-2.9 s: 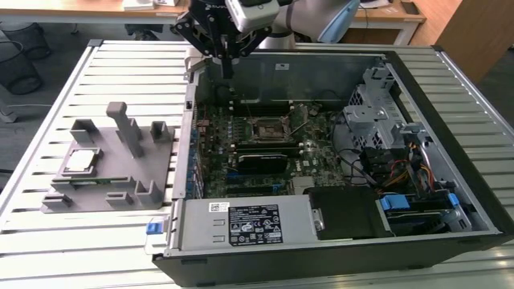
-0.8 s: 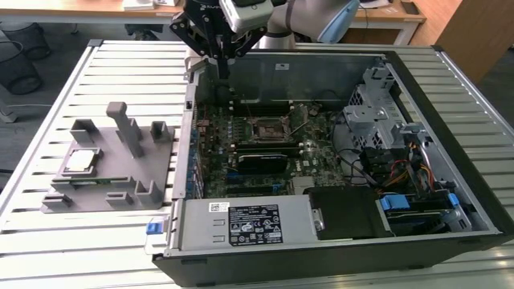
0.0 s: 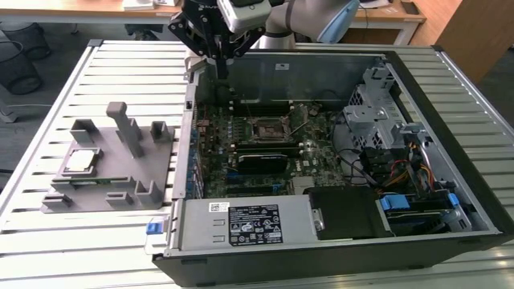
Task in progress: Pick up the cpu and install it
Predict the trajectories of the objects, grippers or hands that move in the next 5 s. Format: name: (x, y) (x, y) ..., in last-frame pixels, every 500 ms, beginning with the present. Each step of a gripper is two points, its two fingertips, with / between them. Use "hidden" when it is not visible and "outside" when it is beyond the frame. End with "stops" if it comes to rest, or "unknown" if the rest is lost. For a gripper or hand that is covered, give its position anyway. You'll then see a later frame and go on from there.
gripper: (224, 80)/(224, 80) (222, 80)/(222, 80) (220, 80)/(220, 80) (218, 81)/(217, 80) (215, 81)/(215, 81) (213, 81)/(212, 81) (211, 81)/(210, 81) (209, 81)/(208, 81) stops

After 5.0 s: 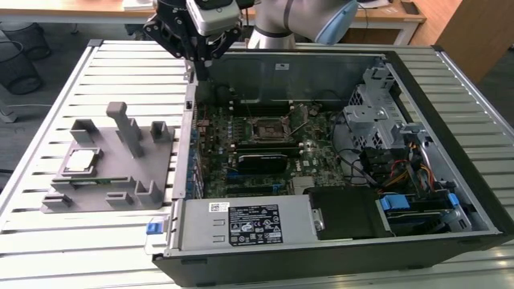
gripper: (205, 82)/(204, 82) (203, 82)/(203, 82) (202, 82)/(201, 82) (200, 82)/(200, 82) (199, 82)/(198, 82) (197, 83)/(197, 83) (196, 83)/(195, 83) (194, 83)/(194, 83) (193, 83)/(193, 83) stops

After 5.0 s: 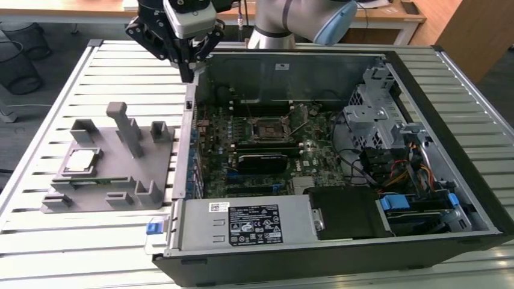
gripper: (190, 83)/(190, 83) (189, 84)/(189, 84) (187, 84)/(187, 84) (186, 84)/(186, 84) (185, 84)/(184, 84) (183, 84)/(183, 84) (182, 85)/(182, 85) (181, 85)/(180, 85) (179, 85)/(179, 85) stops

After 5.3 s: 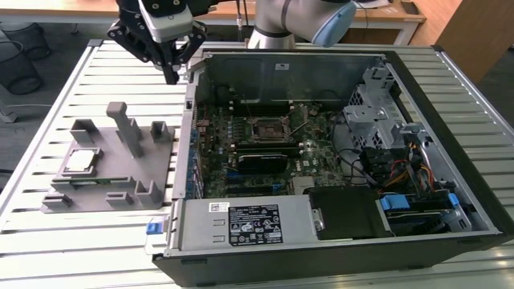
gripper: (176, 85)/(175, 85) (175, 86)/(174, 86) (173, 86)/(173, 86) (172, 86)/(172, 86) (171, 86)/(171, 86) (170, 86)/(169, 86) (169, 86)/(168, 86) (168, 87)/(167, 87) stops

